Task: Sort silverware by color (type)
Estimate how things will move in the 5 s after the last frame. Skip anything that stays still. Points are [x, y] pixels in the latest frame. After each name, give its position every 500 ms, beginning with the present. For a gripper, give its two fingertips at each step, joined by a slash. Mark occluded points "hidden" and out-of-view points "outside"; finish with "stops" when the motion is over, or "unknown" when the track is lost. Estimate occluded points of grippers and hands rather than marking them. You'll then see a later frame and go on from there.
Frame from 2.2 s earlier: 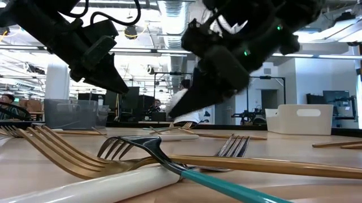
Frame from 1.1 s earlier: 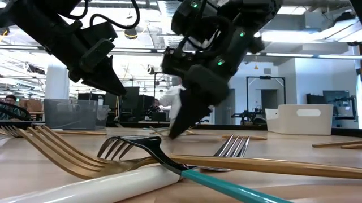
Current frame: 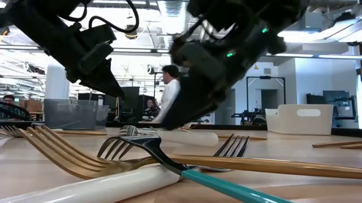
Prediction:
white-handled silver fork: [169, 136] [187, 115] [219, 81] hidden hidden hidden hidden hidden hidden hidden hidden
robot's left gripper: [119, 96]/[123, 96] [119, 96]/[123, 96] [116, 98]/[120, 98] [116, 96]/[120, 97] [116, 100]/[121, 100] [117, 97]/[122, 97] [118, 97]/[122, 98] [107, 109]/[112, 110] [101, 116]/[106, 117] [101, 117]/[106, 118] [103, 115]/[108, 116]
robot's right gripper: [161, 127]/[167, 129] [180, 141]/[181, 141] [221, 81]/[222, 81] [285, 92]/[287, 92] [294, 101]/[300, 100] [265, 93]/[276, 94] [204, 90]/[213, 93] [190, 113]/[196, 113] [196, 118]/[203, 121] [193, 120]/[197, 122] [197, 123]/[198, 124]

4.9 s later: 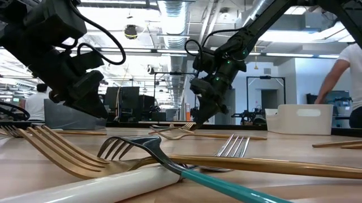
teal-handled black fork: [174, 127] [174, 127] [174, 127] [174, 127] [174, 127] [174, 127] [176, 127] [184, 120] [198, 108] [178, 94] [158, 77]
robot's left gripper: [102, 116]/[107, 117] [109, 112]/[113, 113] [109, 111]/[114, 111] [110, 110]/[114, 111] [110, 110]/[114, 111] [110, 110]/[114, 111] [110, 110]/[114, 111] [110, 110]/[114, 111] [112, 108]/[117, 108] [128, 90]/[133, 91] [148, 74]/[149, 77]
robot's right gripper: [198, 124]/[198, 124] [198, 120]/[199, 119] [206, 121]/[203, 114] [206, 120]/[202, 114] [204, 123]/[200, 117] [206, 126]/[202, 121] [200, 124]/[197, 122] [201, 124]/[201, 124] [212, 107]/[212, 107] [197, 75]/[197, 75] [188, 58]/[188, 58]

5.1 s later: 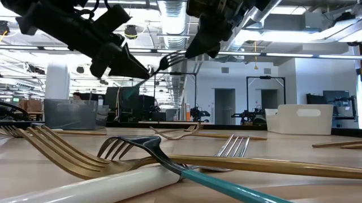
teal-handled black fork: [154, 74] [140, 70] [110, 63] [88, 81] hidden hidden hidden hidden hidden hidden hidden
gold fork: [351, 143] [351, 143] [351, 143] [351, 143] [351, 143] [351, 143] [351, 143] [351, 143] [351, 143] [340, 139] [312, 129]
robot's left gripper: [148, 74]/[149, 77] [151, 82]/[151, 83] [119, 61]/[119, 61] [96, 83]/[97, 83] [85, 89]/[92, 92] [116, 75]/[121, 74] [122, 42]/[120, 38] [130, 54]/[127, 53] [135, 63]/[136, 63] [135, 65]/[136, 65] [136, 64]/[139, 61]
robot's right gripper: [187, 55]/[187, 56] [184, 50]/[184, 51] [195, 39]/[196, 42] [196, 58]/[196, 61] [214, 66]/[214, 68] [232, 97]/[231, 102] [256, 82]/[249, 89] [294, 110]/[290, 113] outside/[354, 111] outside [356, 146]/[355, 145]

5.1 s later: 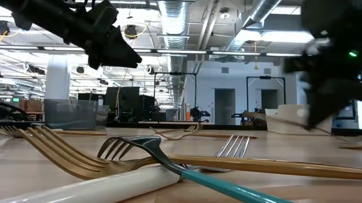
gold fork: [304, 126] [222, 60] [177, 38] [175, 35] [176, 35] [173, 36] [164, 35] [95, 41] hidden hidden hidden
robot's left gripper: [138, 65]/[142, 61] [160, 45]/[161, 38] [169, 17]/[169, 9] [168, 25]/[168, 18] [169, 21]/[168, 9] [169, 15]/[169, 14] [167, 24]/[167, 23] [108, 35]/[108, 34] outside outside outside
robot's right gripper: [309, 130]/[309, 129] [202, 34]/[203, 35] [170, 34]/[170, 35] [168, 23]/[169, 24] [171, 28]/[171, 28] [168, 31]/[169, 32] [173, 36]/[175, 39] [183, 47]/[185, 50] [187, 50]/[189, 53] [190, 53]/[192, 56] [192, 56]/[194, 59]

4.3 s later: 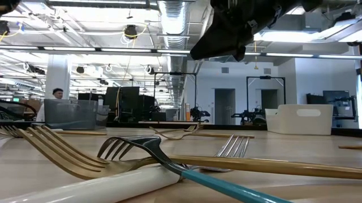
white-handled silver fork: [133, 180] [133, 180] [133, 180] [133, 181] [129, 183] [126, 185] [126, 185] stops
gold fork: [189, 161] [189, 161] [189, 161] [189, 161] [186, 164] [183, 167] stops
robot's left gripper: outside outside outside [60, 37]/[50, 27] [65, 42]/[57, 33] [66, 42]/[59, 35] [66, 43]/[58, 35] [67, 42]/[60, 34] [68, 41]/[61, 34] stops
robot's right gripper: [191, 55]/[193, 58] [191, 54]/[193, 58] [185, 57]/[187, 61] [197, 60]/[197, 65] [224, 101]/[227, 110] [233, 137]/[237, 158] [242, 121]/[243, 147] [231, 117]/[234, 143] [231, 135]/[234, 159] [224, 128]/[226, 142] [234, 136]/[234, 150]

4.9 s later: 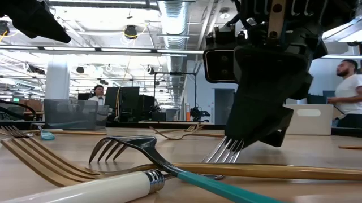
white-handled silver fork: [123, 185] [121, 183] [118, 182] [116, 180] [184, 126] [209, 114] [204, 111] [190, 117] [221, 107] [264, 93] [298, 95]
teal-handled black fork: [184, 174] [185, 174] [186, 174] [187, 174] [190, 142] [187, 131] [176, 132] [114, 146] [124, 156] [155, 165] [167, 168]
gold fork: [182, 167] [186, 165] [191, 163] [195, 160] [249, 131] [264, 123] [253, 120] [249, 122] [238, 132] [223, 144] [218, 148]
robot's left gripper: [69, 40]/[63, 33] [71, 39]/[65, 32] [71, 39]/[65, 32] [71, 39]/[65, 32] [68, 41]/[61, 34] [69, 40]/[63, 33] [70, 40]/[63, 33] [71, 39]/[66, 32] [74, 37]/[69, 30] [81, 30]/[78, 24] [79, 43]/[77, 39]
robot's right gripper: [232, 135]/[233, 148] [226, 140]/[227, 152] [231, 146]/[232, 155] [218, 143]/[219, 144] [238, 85]/[238, 86] [250, 77]/[250, 77] [248, 76]/[248, 76] [243, 98]/[243, 98] [237, 53]/[237, 53] [289, 61]/[289, 61] [321, 85]/[322, 84]

